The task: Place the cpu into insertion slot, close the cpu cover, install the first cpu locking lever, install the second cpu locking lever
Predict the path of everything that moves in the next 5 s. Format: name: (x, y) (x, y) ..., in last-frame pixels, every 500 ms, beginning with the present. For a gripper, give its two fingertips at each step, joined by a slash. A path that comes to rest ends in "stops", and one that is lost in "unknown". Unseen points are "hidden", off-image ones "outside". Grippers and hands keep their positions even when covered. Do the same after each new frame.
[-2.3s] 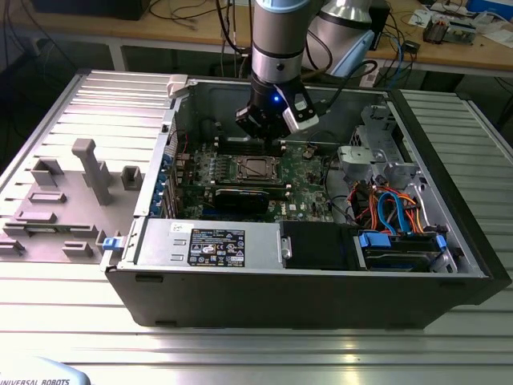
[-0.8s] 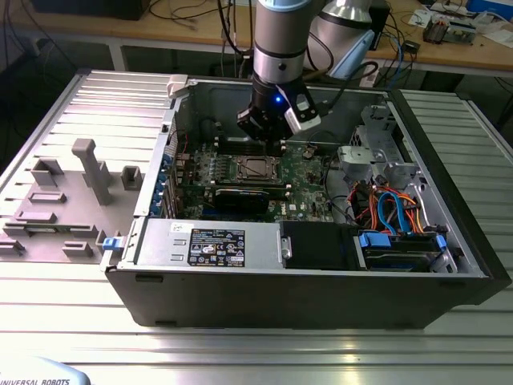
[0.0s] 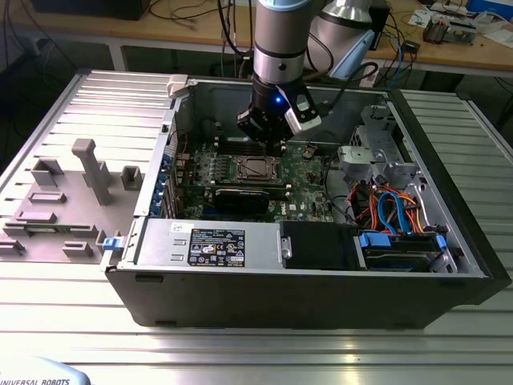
gripper: (268, 154)/(268, 154) (268, 154)/(268, 154) (268, 155)/(268, 155) (268, 156)/(268, 156) (269, 159)/(269, 159) (270, 166)/(269, 166) (266, 168)/(266, 168) (263, 172)/(262, 172) (256, 174)/(255, 174) (247, 176)/(247, 176) (244, 177)/(244, 177)

